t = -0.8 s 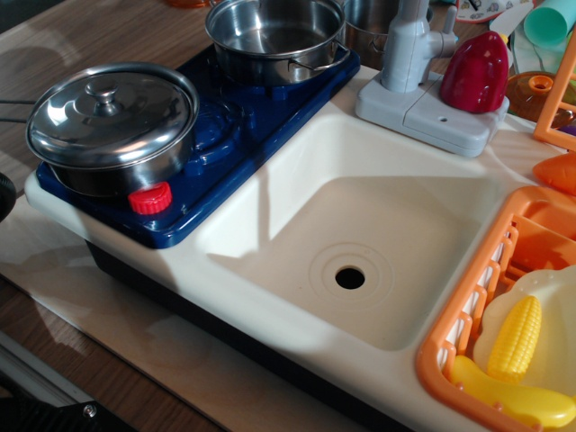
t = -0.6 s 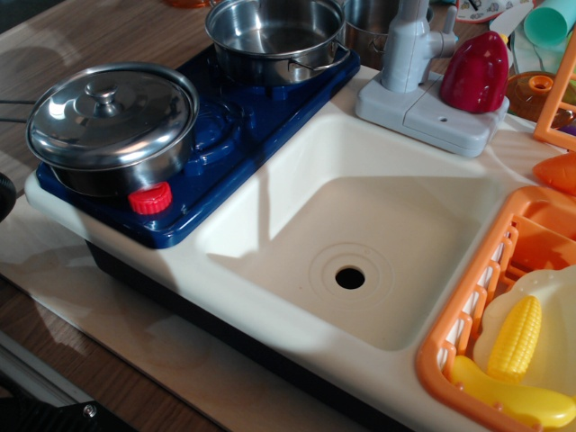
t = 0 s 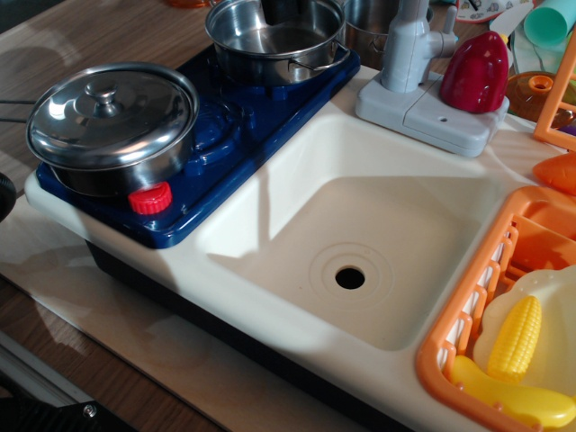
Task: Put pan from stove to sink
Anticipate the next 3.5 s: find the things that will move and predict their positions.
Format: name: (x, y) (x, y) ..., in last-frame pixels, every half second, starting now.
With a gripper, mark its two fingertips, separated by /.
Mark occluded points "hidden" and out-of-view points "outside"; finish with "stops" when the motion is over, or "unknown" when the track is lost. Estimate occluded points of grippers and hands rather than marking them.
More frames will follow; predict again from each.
two-handled steel pan: (275, 38) (275, 38) (275, 38) (274, 41) (279, 36) (297, 23) (329, 83) (374, 186)
black robot gripper: (283, 23)/(273, 4) (270, 56)/(253, 23) (279, 86)/(256, 48) (289, 98)/(272, 71) (310, 90)/(301, 79) (346, 78)/(337, 70) (382, 105)/(364, 88) (416, 138)/(380, 101)

